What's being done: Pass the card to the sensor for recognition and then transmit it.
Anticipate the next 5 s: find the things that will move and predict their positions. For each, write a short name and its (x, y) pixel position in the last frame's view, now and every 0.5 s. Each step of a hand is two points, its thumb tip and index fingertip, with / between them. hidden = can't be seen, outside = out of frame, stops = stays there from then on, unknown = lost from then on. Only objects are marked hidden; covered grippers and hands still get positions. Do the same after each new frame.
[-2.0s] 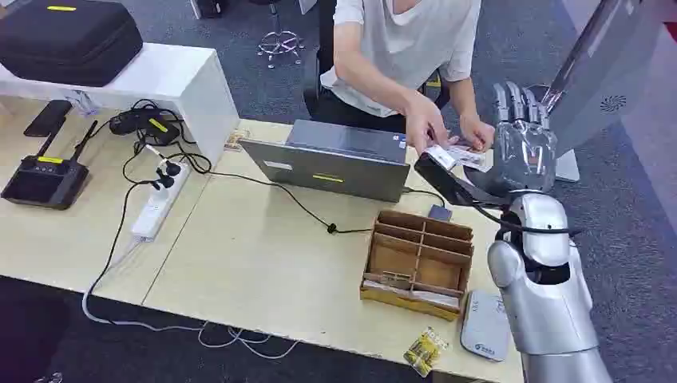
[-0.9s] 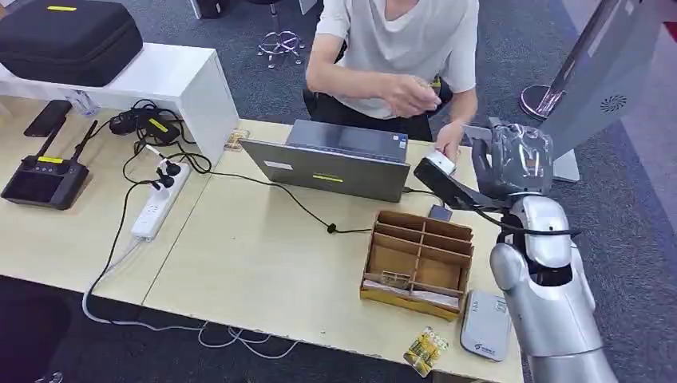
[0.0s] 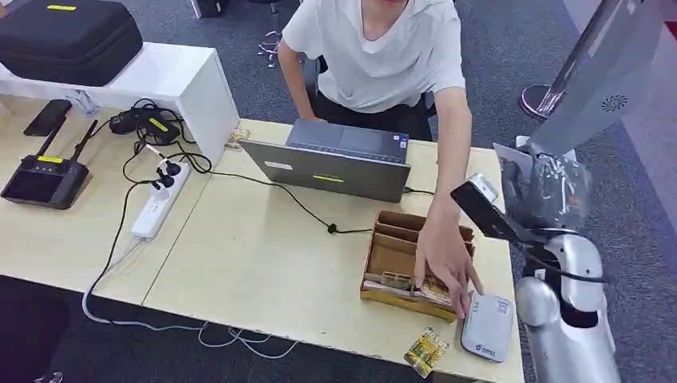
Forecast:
white ID card: (514, 160) (592, 224) (568, 291) (534, 317) (519, 330) (516, 333) (535, 286) (560, 153) (551, 124) (520, 131) (461, 153)
yellow printed card: (433, 290) (439, 304) (441, 310) (439, 315) hidden hidden hidden (432, 298) (436, 306) stops
robot hand: (510, 163)/(527, 149) (585, 224)/(613, 217) (562, 292)/(587, 285) (529, 316)/(549, 307) (514, 329)/(531, 320) (510, 333)/(527, 323) (530, 285)/(553, 277) (551, 157)/(578, 144) (543, 131)/(566, 117) (528, 137)/(559, 110) (508, 152)/(558, 87)
human hand on the right: (418, 286)/(462, 317) (423, 298)/(465, 327) (426, 294)/(465, 314) (425, 302)/(436, 328) (428, 297)/(433, 316) (400, 286)/(409, 304) (402, 277)/(410, 306) (443, 286)/(443, 303) (486, 229)/(489, 251) (511, 134)/(515, 149) (465, 145)/(468, 158)

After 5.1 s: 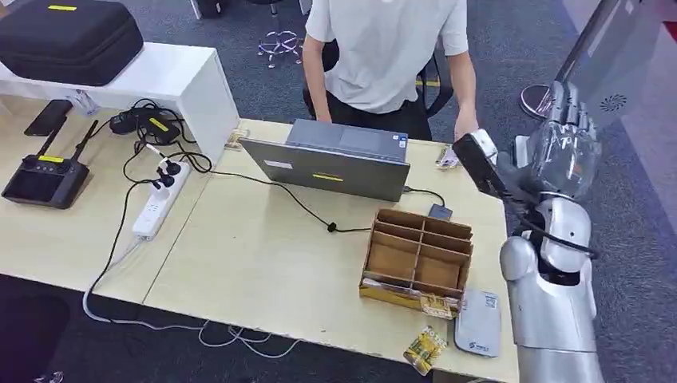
white ID card: (450, 158) (432, 155) (424, 155) stops
robot hand: (504, 154)/(557, 83) (480, 233)/(532, 163) (449, 299)/(485, 226) (430, 323)/(455, 251) (427, 326)/(449, 257) (425, 329)/(442, 264) (428, 331)/(447, 269) (427, 322)/(447, 263) (426, 314)/(446, 260) (423, 304)/(445, 264) (421, 293)/(443, 269)
human hand on the left: (332, 126)/(327, 133) (345, 124)/(341, 132) (352, 122)/(349, 131) (355, 114)/(356, 127) (360, 102)/(366, 121) (364, 90)/(377, 115) (372, 99)/(385, 117) (373, 101)/(386, 116) (373, 102)/(386, 118) (373, 105)/(385, 118) (373, 109)/(384, 118)
human hand on the right: (456, 147)/(459, 160) (436, 149)/(443, 158) (426, 148)/(436, 158) (412, 134)/(422, 149) (387, 111)/(394, 133) (363, 88)/(365, 117) (368, 97)/(363, 119) (370, 99)/(366, 116) (376, 103)/(372, 122) (403, 122)/(405, 142) (430, 141)/(437, 163)

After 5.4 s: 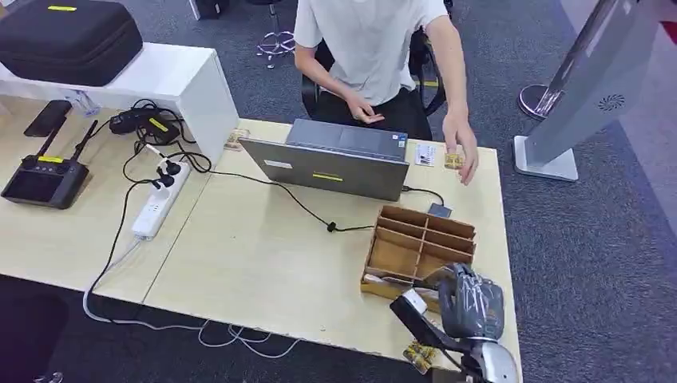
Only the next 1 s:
robot hand: (419, 285)/(442, 272) (479, 208)/(501, 195) (540, 132)/(561, 119)
human hand on the right: (452, 156)/(463, 180) (479, 143)/(482, 165) (506, 130)/(500, 149)

